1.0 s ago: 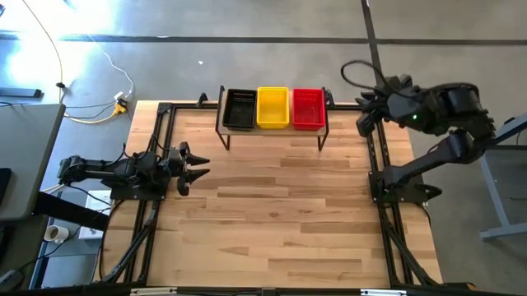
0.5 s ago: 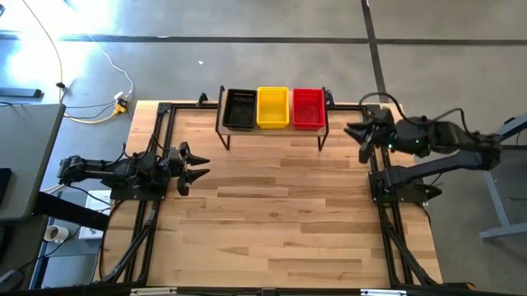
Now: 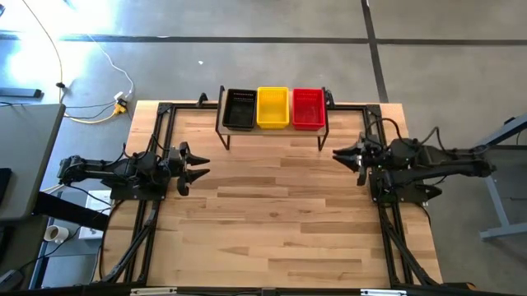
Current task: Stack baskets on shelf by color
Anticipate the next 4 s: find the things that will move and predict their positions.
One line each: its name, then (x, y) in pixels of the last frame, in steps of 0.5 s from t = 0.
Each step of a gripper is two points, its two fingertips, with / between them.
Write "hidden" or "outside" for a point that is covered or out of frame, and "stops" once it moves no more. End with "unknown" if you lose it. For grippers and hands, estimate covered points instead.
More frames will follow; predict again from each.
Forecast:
robot's right gripper: (332, 155)/(333, 152) (335, 165)/(335, 162) (331, 171)/(331, 168) (331, 166)/(331, 163) stops

